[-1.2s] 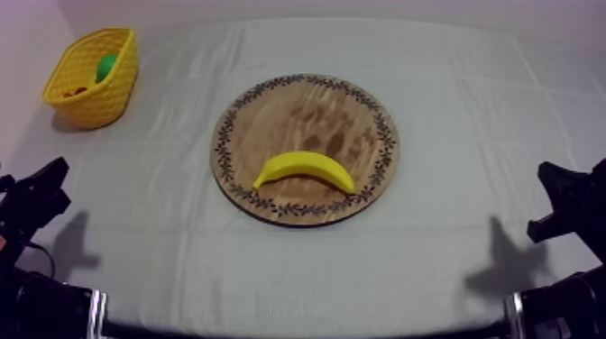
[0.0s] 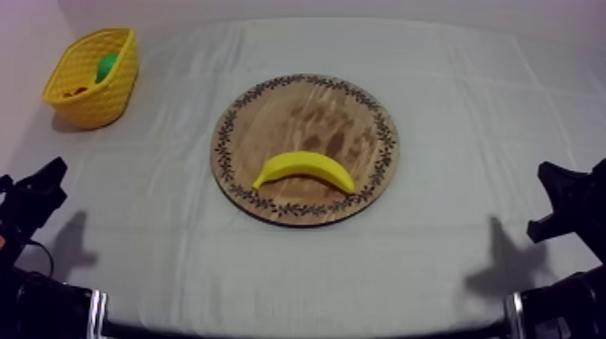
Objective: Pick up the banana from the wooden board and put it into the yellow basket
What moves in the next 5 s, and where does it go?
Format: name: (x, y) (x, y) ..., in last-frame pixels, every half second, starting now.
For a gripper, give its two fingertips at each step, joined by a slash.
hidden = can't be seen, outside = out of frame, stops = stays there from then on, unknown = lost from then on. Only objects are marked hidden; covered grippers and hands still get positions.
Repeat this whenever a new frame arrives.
robot's left gripper: (61, 164)/(61, 164) (56, 149)/(56, 149) (50, 88)/(50, 88) (106, 49)/(106, 49) (197, 80)/(197, 80) (263, 115)/(263, 115) (264, 109)/(275, 141) (265, 101)/(283, 150) (271, 113)/(289, 160) (280, 122)/(296, 167) (287, 131)/(301, 173)

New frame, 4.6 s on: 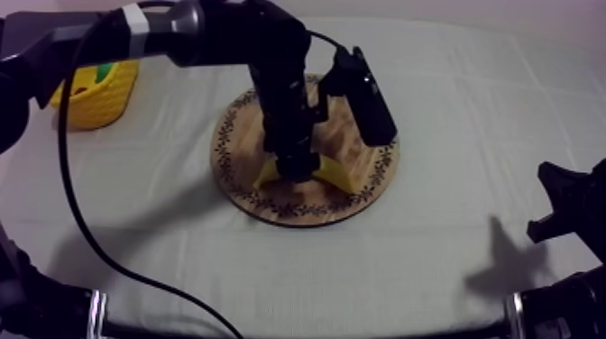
yellow banana: (304, 168) (304, 169) (269, 128) (234, 86) (199, 45) (109, 16) (78, 34) (80, 55) (83, 65) (86, 76) (86, 76)
dark red fruit: (79, 96) hidden hidden hidden (79, 96) (79, 96) (79, 96) (81, 94) (86, 90) (90, 87) (90, 87)
robot's left gripper: (281, 125)/(297, 169) (288, 134)/(301, 174) (293, 146)/(300, 165) (259, 100)/(268, 115) (181, 42)/(193, 53) (90, 10)/(103, 14) (58, 35)/(70, 37) (62, 51)/(79, 54) (42, 32)/(67, 34) (31, 3)/(41, 1) (10, 36)/(11, 36)

